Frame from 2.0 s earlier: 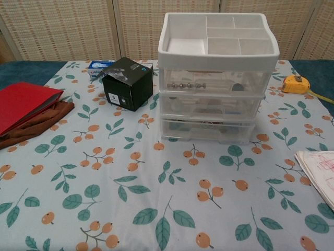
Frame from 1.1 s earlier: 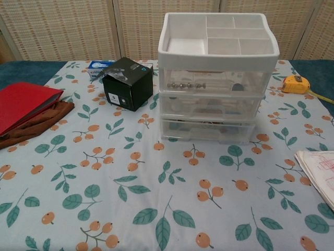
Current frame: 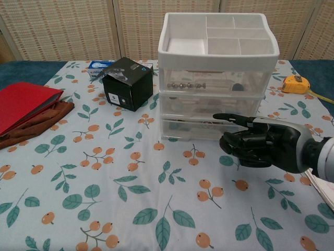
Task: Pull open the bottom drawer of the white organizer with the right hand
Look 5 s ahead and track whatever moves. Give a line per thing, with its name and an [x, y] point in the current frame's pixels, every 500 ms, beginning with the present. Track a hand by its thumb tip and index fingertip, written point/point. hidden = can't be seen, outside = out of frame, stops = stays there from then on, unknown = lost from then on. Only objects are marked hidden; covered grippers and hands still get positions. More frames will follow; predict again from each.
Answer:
clear plastic drawer: [209, 99] [209, 99] [208, 99] [207, 100] [208, 107] [208, 109] [208, 109] [208, 109] [208, 112] [207, 124] [207, 129]
small white cylinder: [205, 101] [205, 101] [204, 101] [202, 101] [204, 109] [204, 110] [204, 110] [204, 110] [205, 114] [205, 126] [210, 133]
white bottle with dark top: [174, 102] [174, 102] [173, 102] [172, 103] [173, 110] [173, 112] [173, 112] [173, 112] [172, 115] [168, 126] [168, 131]
black cylinder: [237, 89] [237, 89] [237, 89] [237, 90] [238, 97] [239, 98] [239, 98] [239, 98] [240, 101] [243, 112] [244, 116]
right robot hand: [241, 163]/[213, 116] [223, 157]/[198, 114] [217, 156]/[192, 115] [217, 153]/[188, 117] [222, 164]/[189, 125] [228, 173]/[189, 127] [254, 148]/[209, 102] [262, 143]/[220, 103] [264, 152]/[218, 117] [270, 168]/[217, 132] [275, 168]/[220, 126]

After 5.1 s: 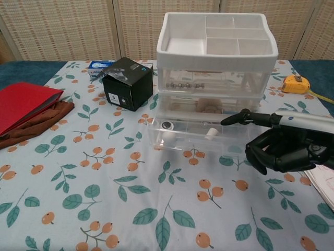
small white cylinder: [211, 134] [221, 141] [220, 141] [218, 142] [218, 142] [218, 142] [218, 142] [218, 142] [217, 141] [213, 140] [212, 137]
right robot hand: [276, 167]/[221, 123] [244, 115]/[205, 87] [222, 112]/[188, 91] [221, 122]/[185, 110] [233, 134]/[196, 123] [234, 140]/[200, 128] [233, 144]/[202, 132] [228, 145]/[200, 133] [222, 144]/[201, 134] [218, 141]/[206, 135] [217, 138]/[207, 133]

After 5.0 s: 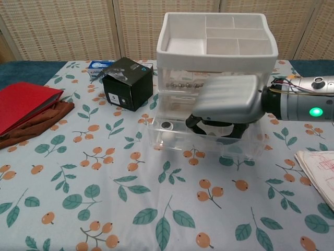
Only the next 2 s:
small white cylinder: [212, 139] [208, 102] [282, 86] [306, 121] [275, 150]
right robot hand: [217, 140]/[207, 135] [216, 105]/[204, 98] [288, 93]/[277, 80] [311, 128]/[302, 116] [287, 151]/[274, 138]

